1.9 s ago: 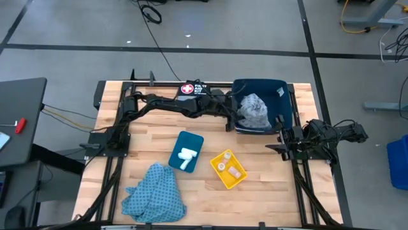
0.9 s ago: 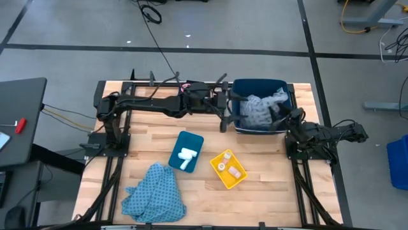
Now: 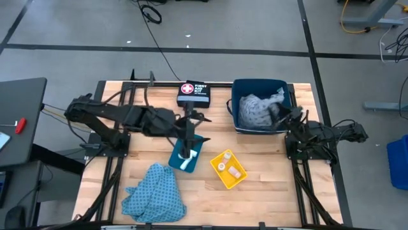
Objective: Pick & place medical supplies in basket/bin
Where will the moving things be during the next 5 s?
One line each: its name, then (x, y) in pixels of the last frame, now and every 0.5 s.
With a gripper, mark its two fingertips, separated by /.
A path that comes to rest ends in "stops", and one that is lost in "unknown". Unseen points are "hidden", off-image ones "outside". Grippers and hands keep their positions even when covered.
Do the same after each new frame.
blue patterned cloth gown: (154, 196) (154, 196) (154, 196) (154, 196) (154, 196) (154, 196) (155, 196) (155, 196) (155, 191) (159, 180) (168, 168)
robot's left gripper: (212, 120)/(211, 137) (204, 124)/(203, 141) (204, 126)/(204, 143) (205, 121)/(206, 138) (176, 140)/(177, 155) (164, 176)/(166, 190) (163, 199)/(166, 214) (164, 204)/(167, 219) (163, 197)/(165, 202) (166, 190)/(167, 192) (174, 183)/(175, 185)
robot's right gripper: (267, 108)/(275, 103) (259, 133)/(260, 122) (261, 151)/(258, 139) (259, 159)/(254, 146) (242, 173)/(237, 161) (238, 176)/(235, 162) (241, 179)/(237, 165) (243, 183)/(239, 169) stops

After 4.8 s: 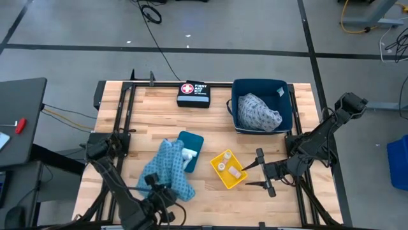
blue patterned cloth gown: (165, 172) (173, 161) (189, 145) (220, 126) (228, 110) (235, 110) (237, 111) (238, 109) (240, 107) (247, 101) (251, 92)
robot's left gripper: (173, 186)/(173, 188) (177, 177)/(178, 179) (189, 156)/(189, 158) (222, 139)/(222, 142) (225, 120)/(225, 122) (232, 122)/(232, 124) (235, 123)/(234, 125) (238, 123)/(237, 125) (242, 121)/(241, 123) (250, 113)/(247, 127) (236, 98)/(237, 119)
robot's right gripper: (246, 185)/(242, 171) (254, 184)/(249, 170) (247, 158)/(244, 144) (244, 149)/(242, 136) (244, 130)/(247, 118) (246, 121)/(251, 111) (246, 121)/(250, 110) (242, 119)/(246, 109) (245, 108)/(246, 107) (261, 97)/(261, 96) (270, 95)/(270, 94)

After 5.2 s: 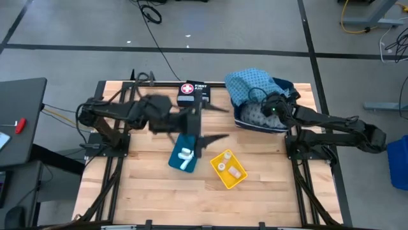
robot's left gripper: (230, 110)/(230, 132) (226, 115)/(226, 137) (227, 115)/(227, 137) (227, 117)/(227, 138) (229, 127)/(227, 149) (235, 149)/(234, 168) (202, 139)/(203, 155) (172, 131)/(174, 144) (164, 138)/(163, 151) (166, 127)/(166, 139) (162, 113)/(165, 124)
robot's right gripper: (275, 94)/(275, 94) (269, 98)/(280, 92) (269, 97)/(280, 90) (263, 92)/(264, 91) (255, 78)/(255, 77) (256, 84)/(256, 84) (255, 88)/(255, 88) stops

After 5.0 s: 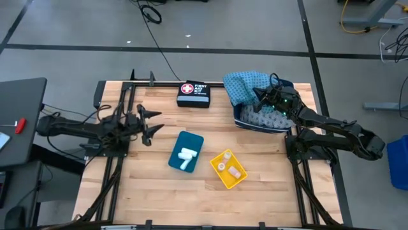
blue patterned cloth gown: (249, 89) (249, 89) (250, 90) (251, 92) (253, 93) (254, 96) (261, 103) stops
gray patterned cloth gown: (266, 115) (266, 115) (267, 115) (267, 116) (267, 116) (269, 117) (273, 119) (272, 121) stops
robot's left gripper: (162, 113)/(165, 124) (155, 116)/(157, 128) (154, 113)/(156, 125) stops
robot's right gripper: (253, 89)/(253, 89) (253, 88)/(253, 88) (253, 95)/(253, 95) (254, 101)/(254, 101) (246, 97)/(246, 97) (247, 81)/(247, 81) (249, 107)/(249, 107) (244, 102)/(244, 102) (238, 104)/(238, 104) (236, 132)/(236, 132) (249, 142)/(249, 142)

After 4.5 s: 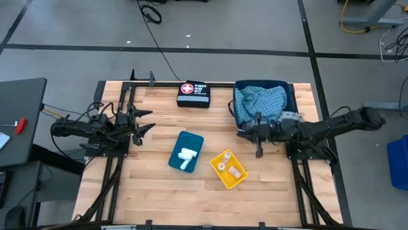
robot's left gripper: (153, 112)/(156, 123) (153, 112)/(156, 123) (153, 112)/(156, 123) (154, 113)/(156, 124) (157, 121)/(158, 133) (158, 123)/(157, 134) (157, 121)/(157, 133) (157, 120)/(157, 131) (157, 121)/(157, 133) (158, 126)/(157, 138) (158, 126)/(157, 138)
robot's right gripper: (236, 132)/(236, 132) (249, 142)/(249, 142) (250, 142)/(250, 142) (252, 150)/(252, 150) stops

